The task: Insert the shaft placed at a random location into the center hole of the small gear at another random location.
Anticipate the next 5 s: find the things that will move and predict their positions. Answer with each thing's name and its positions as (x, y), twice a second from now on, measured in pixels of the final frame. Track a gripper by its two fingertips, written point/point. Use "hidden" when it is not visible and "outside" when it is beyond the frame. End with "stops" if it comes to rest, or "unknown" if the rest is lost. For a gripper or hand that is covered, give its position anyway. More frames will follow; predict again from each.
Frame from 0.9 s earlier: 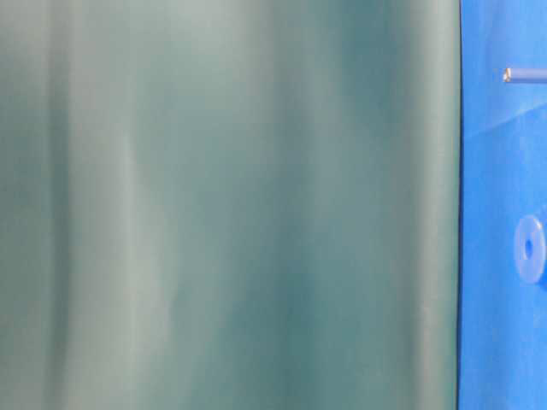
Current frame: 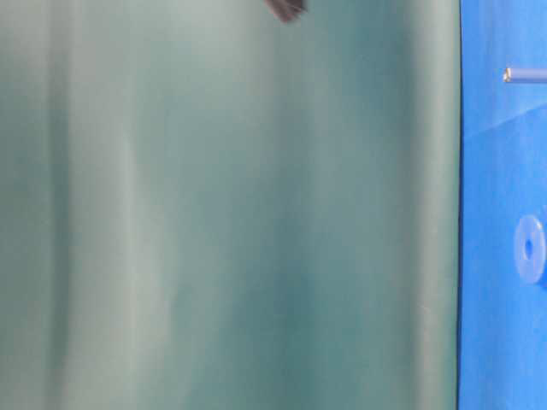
light blue shaft with metal tip: (532, 76) (532, 76) (532, 76) (532, 76) (492, 77) (462, 122) (457, 199) (461, 240) (487, 250) (523, 249) hidden
small translucent blue gear: (531, 249) (531, 249) (531, 249) (531, 249) (531, 249) (531, 249) (531, 249) (531, 249) (531, 249) (531, 250) (531, 263)
black robot gripper: (297, 16)/(288, 21) (424, 54)/(399, 56) (525, 85)/(491, 85) (522, 84)/(502, 85) (473, 84)/(463, 86) (438, 130)/(430, 132) (432, 207)/(426, 207) (434, 249)/(429, 249) (461, 259)/(455, 258) (501, 259)/(494, 258) (525, 274)/(518, 272)

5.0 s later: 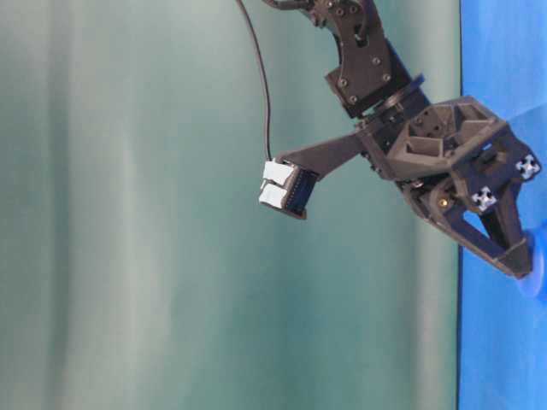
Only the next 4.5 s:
black robot gripper: (525, 274)/(518, 272) (525, 275)/(518, 272) (530, 279)/(503, 263) (505, 274)/(479, 257) (428, 266)/(415, 255) (397, 211)/(382, 206) (385, 137)/(366, 141) (369, 85)/(350, 97) stops

